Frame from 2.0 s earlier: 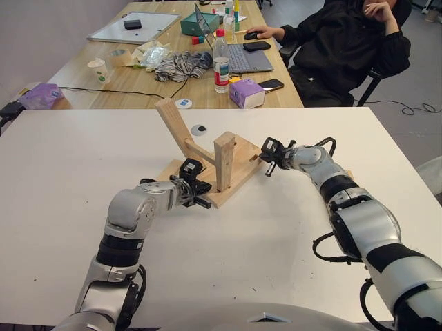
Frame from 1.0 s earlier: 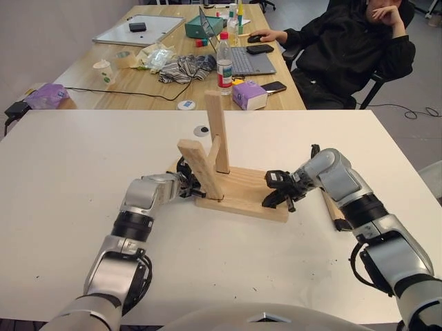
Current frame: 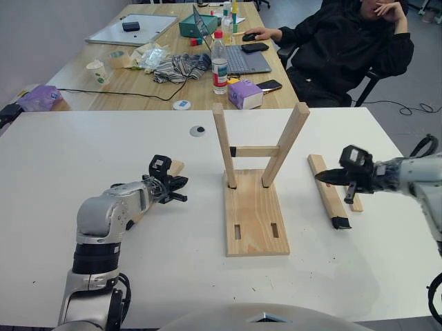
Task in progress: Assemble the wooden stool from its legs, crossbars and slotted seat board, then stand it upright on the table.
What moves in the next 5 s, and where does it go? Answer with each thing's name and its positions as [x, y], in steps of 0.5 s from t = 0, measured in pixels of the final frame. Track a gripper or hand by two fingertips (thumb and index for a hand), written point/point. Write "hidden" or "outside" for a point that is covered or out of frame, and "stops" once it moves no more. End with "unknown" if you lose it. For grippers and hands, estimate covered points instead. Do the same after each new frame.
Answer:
wooden seat board with two legs and crossbar: [257, 188] [245, 177] [239, 171] stops
short wooden crossbar: [353, 191] [353, 191] [353, 191] [353, 191] [352, 178] [349, 146] [346, 114] [262, 47] [212, 40] [178, 43] [122, 45]
left gripper: [188, 180]/[185, 177] [205, 186]/[202, 183] [199, 171]/[196, 168] [181, 149]/[178, 147] [177, 136]/[173, 135] [166, 102]/[161, 101] [155, 67]/[150, 68] [182, 19]/[172, 19] [191, 0]/[181, 0] [154, 0]/[146, 0] [99, 0]/[91, 0]
right gripper: [315, 177]/[316, 174] [277, 184]/[279, 181] [298, 184]/[300, 181] [352, 188]/[357, 185] [351, 188]/[357, 184] [347, 161]/[354, 158] [343, 134]/[352, 131] [262, 69]/[277, 55] [216, 67]/[232, 49] [220, 85]/[239, 63] [225, 108]/[250, 77]
hand on the right: [382, 9]/[376, 3] [382, 9]/[376, 4] [381, 7]/[375, 1] [385, 9]/[379, 4] [392, 12]/[385, 7] [391, 8]/[383, 4] [390, 4]/[382, 1] [391, 3]/[384, 0] [392, 3]/[385, 0] stops

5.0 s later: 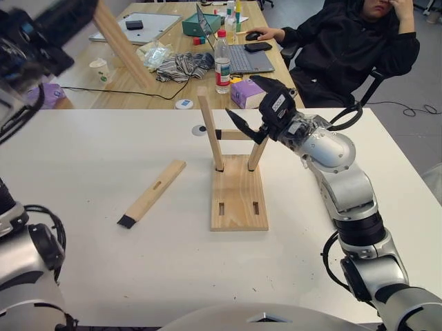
short wooden crossbar: [122, 45] [145, 143] [153, 161] [157, 159] [160, 158] [159, 160] [159, 162] [158, 165] [157, 168] [157, 172] [155, 173]
slotted wooden leg with black tip: [152, 193] [154, 193] [158, 192] [162, 191] [166, 190] [166, 191] [166, 192] [165, 193] [164, 194] stops
left gripper: [99, 0]/[91, 0] [145, 124]/[138, 119] [155, 146]/[149, 141] [157, 143]/[151, 139] [159, 142]/[152, 138] [157, 144]/[151, 140] [156, 146]/[150, 142] [157, 153]/[151, 149] [161, 168]/[154, 164] [164, 184]/[156, 179] [149, 172]/[141, 166]
right gripper: [225, 108]/[250, 77] [234, 98]/[261, 66] [236, 97]/[262, 65] [235, 98]/[261, 66] [234, 100]/[259, 68] [233, 103]/[258, 69] [233, 103]/[258, 69] [234, 101]/[258, 68] [235, 96]/[260, 64] [236, 90]/[262, 60] [234, 87]/[262, 58]
hand on the right: [394, 4]/[389, 0] [391, 5]/[387, 0] [393, 6]/[388, 0] [395, 6]/[389, 0] [397, 6]/[390, 1] [397, 5]/[393, 0] [398, 5]/[394, 0] [401, 5]/[397, 0] [402, 6]/[397, 1] [404, 8]/[398, 1] [407, 9]/[403, 0]

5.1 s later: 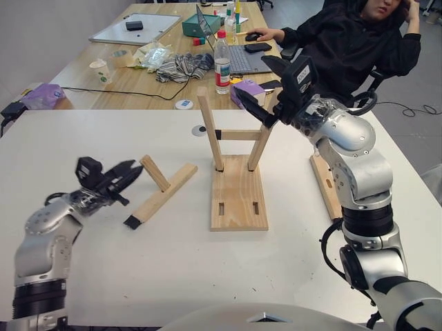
short wooden crossbar: [155, 173] [157, 174] [155, 175] [156, 175] [156, 176] [152, 171] [143, 158] [136, 53] [167, 50] [187, 71] [195, 88]
slotted wooden leg with black tip: [162, 195] [162, 195] [162, 195] [162, 195] [162, 195] [162, 190] [160, 178] [197, 85] [232, 83] [251, 92] [261, 90]
left gripper: [144, 166]/[135, 160] [123, 121]/[110, 114] [172, 117]/[168, 115] [164, 146]/[157, 142] [156, 176]/[146, 169] [153, 193]/[141, 185] [157, 191]/[144, 185] [192, 124]/[181, 116] [221, 129]/[209, 118] [212, 134]/[202, 124] [181, 125]/[175, 118]
right gripper: [233, 87]/[261, 57] [236, 94]/[262, 65] [231, 96]/[258, 68] [234, 93]/[262, 66] [238, 91]/[267, 64] [242, 89]/[271, 63] [245, 88]/[274, 63] [270, 18]/[260, 25] [268, 0]/[251, 13] [261, 15]/[251, 24] [258, 39]/[255, 43]
hand on the right: [407, 10]/[405, 0] [405, 11]/[407, 0] [439, 59]/[441, 59] [427, 42]/[430, 36] [416, 25]/[418, 14] [408, 15]/[410, 1] [407, 15]/[408, 2] [407, 14]/[407, 2] [402, 8]/[400, 0] [394, 4]/[392, 0] [385, 3]/[385, 0]

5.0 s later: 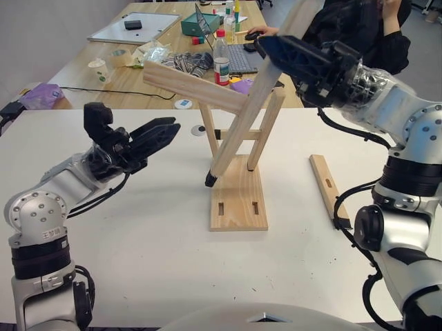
wooden seat board with two legs and crossbar: [239, 171] [239, 171] [239, 171] [239, 171] [239, 171] [239, 171] [237, 169] [231, 165] stops
short wooden crossbar: [195, 88] [226, 149] [237, 166] [238, 164] [238, 164] [241, 170] [242, 179] [233, 180] stops
slotted wooden leg with black tip: [261, 90] [270, 147] [274, 163] [276, 161] [277, 162] [280, 169] [282, 175] [271, 173] stops
slotted wooden leg with black tip: [330, 192] [330, 192] [330, 192] [330, 192] [330, 192] [330, 192] [329, 192] [326, 192] [334, 194] [339, 197] [337, 196]
left gripper: [181, 125]/[175, 118] [185, 140]/[176, 133] [183, 137]/[174, 130] [185, 135]/[176, 128] [187, 134]/[178, 127] [188, 133]/[179, 127] [190, 139]/[180, 133] [192, 148]/[180, 144] [173, 148]/[158, 147] [164, 152]/[153, 151] [153, 122]/[145, 121]
right gripper: [258, 39]/[255, 43] [260, 122]/[261, 112] [263, 147]/[264, 134] [265, 144]/[266, 132] [267, 145]/[268, 132] [272, 157]/[271, 143] [276, 176]/[273, 158] [265, 181]/[264, 162] [310, 201]/[329, 183] [331, 197]/[349, 194] [332, 199]/[348, 199]
hand on the left: [257, 37]/[247, 32] [257, 37]/[247, 32] [257, 37]/[247, 32] [257, 37]/[247, 32] [257, 38]/[247, 33] [257, 40]/[247, 35] [256, 43]/[246, 38] [252, 46]/[243, 41] [256, 39]/[246, 33] stops
hand on the right: [385, 3]/[385, 0] [383, 5]/[384, 0] [382, 6]/[385, 0] [382, 6]/[385, 0] [382, 6]/[384, 0] [382, 6]/[383, 0] [380, 8]/[380, 1] [376, 10]/[374, 2] [382, 5]/[380, 0] [381, 6]/[379, 0] [377, 10]/[375, 2]

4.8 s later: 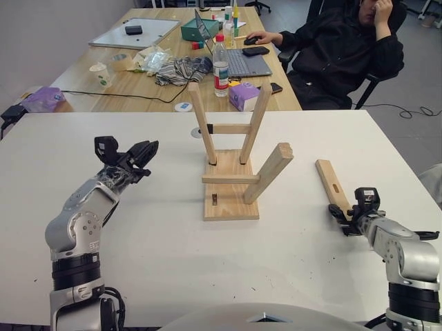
slotted wooden leg with black tip: [338, 197] [336, 196] [336, 193] [336, 177] [231, 33] [218, 48] [133, 52] [161, 135] [172, 165] [181, 165] [189, 163]
left gripper: [158, 141]/[149, 141] [146, 92]/[140, 92] [139, 64]/[134, 65] [142, 69]/[135, 70] [204, 0]/[193, 0] [168, 0]/[181, 0] [61, 17]/[72, 18] [140, 104]/[136, 107] [158, 138]/[151, 142] [177, 145]/[172, 139] [192, 152]/[188, 139]
right gripper: [329, 205]/[349, 205] [335, 190]/[347, 189] [334, 188]/[342, 187] [328, 186]/[344, 186] [228, 59]/[243, 26] [233, 90]/[244, 61] [239, 124]/[241, 92] [252, 126]/[254, 95] [254, 128]/[256, 98] [254, 137]/[257, 106] [259, 125]/[265, 95]

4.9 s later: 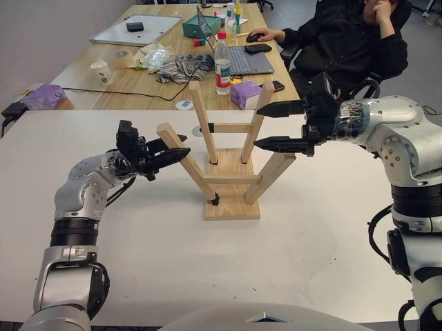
wooden seat board with two legs and crossbar: [231, 162] [243, 148] [246, 145] [248, 146] [247, 146] [250, 147] [251, 149] [252, 150] [253, 150] [265, 149] [274, 149]
short wooden crossbar: [231, 179] [255, 159] [260, 155] [249, 158] [245, 157] [250, 158] [253, 160] [254, 160] [256, 160] [267, 159] [277, 158]
slotted wooden leg with black tip: [270, 172] [290, 149] [294, 145] [286, 149] [282, 150] [289, 152] [291, 154] [291, 155] [292, 155] [304, 156] [315, 156]
slotted wooden leg with black tip: [187, 163] [199, 164] [204, 161] [206, 155] [205, 151] [212, 148] [216, 149] [218, 149] [220, 149] [233, 149] [243, 147]
left gripper: [191, 150]/[187, 137] [196, 162]/[191, 150] [203, 161]/[198, 148] [208, 156]/[203, 141] [205, 152]/[203, 138] [211, 151]/[210, 138] [215, 152]/[213, 140] [217, 153]/[215, 141] [219, 153]/[217, 140] [232, 154]/[230, 141] [242, 153]/[240, 141]
right gripper: [253, 143]/[256, 112] [283, 50]/[301, 27] [312, 78]/[327, 69] [296, 109]/[303, 105] [290, 111]/[296, 107] [269, 91]/[273, 86] [254, 91]/[258, 87] [252, 98]/[256, 95] [251, 102]/[255, 98] [247, 127]/[251, 124] outside
hand on the left: [258, 40]/[249, 34] [259, 38]/[249, 33] [259, 37]/[249, 32] [258, 38]/[248, 33] [258, 39]/[247, 33] [259, 39]/[249, 34] [260, 43]/[250, 38] [261, 47]/[251, 41] [263, 47]/[253, 41] [268, 46]/[259, 41] [271, 46]/[262, 41]
hand on the right: [376, 12]/[374, 6] outside [374, 16]/[367, 12] [382, 13]/[376, 7] [386, 14]/[381, 9] [387, 17]/[381, 12] [389, 21]/[391, 10] [392, 24]/[399, 9] [396, 24]/[402, 9] [404, 24]/[409, 11] outside

